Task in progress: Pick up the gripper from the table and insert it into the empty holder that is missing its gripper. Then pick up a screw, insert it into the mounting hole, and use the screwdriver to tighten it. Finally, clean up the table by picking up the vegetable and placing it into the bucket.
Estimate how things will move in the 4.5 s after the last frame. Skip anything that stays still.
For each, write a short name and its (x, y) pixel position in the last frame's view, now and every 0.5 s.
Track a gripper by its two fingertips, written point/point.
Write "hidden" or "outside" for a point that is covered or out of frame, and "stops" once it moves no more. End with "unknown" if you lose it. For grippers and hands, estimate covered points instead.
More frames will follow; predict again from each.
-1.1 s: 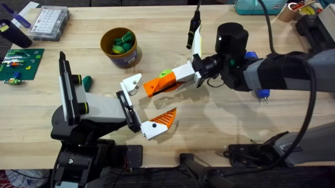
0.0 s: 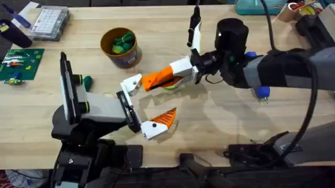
orange gripper finger: (157, 80) (155, 80) (151, 81) (150, 81) (144, 80) (142, 82) (141, 80) (140, 78) stops
left gripper: (176, 108)/(141, 74) (176, 107)/(141, 74) (175, 105)/(140, 73) (175, 104)/(139, 73) (174, 102)/(137, 72) (175, 103)/(138, 73) (174, 101)/(136, 72) (173, 98)/(134, 71) stops
right gripper: (146, 91)/(153, 89) (144, 91)/(152, 88) (140, 91)/(148, 89) (139, 91)/(147, 89) (130, 91)/(140, 89) (128, 95)/(138, 91) (127, 93)/(137, 90) (125, 92)/(136, 89) (125, 91)/(140, 89) (126, 92)/(141, 89)

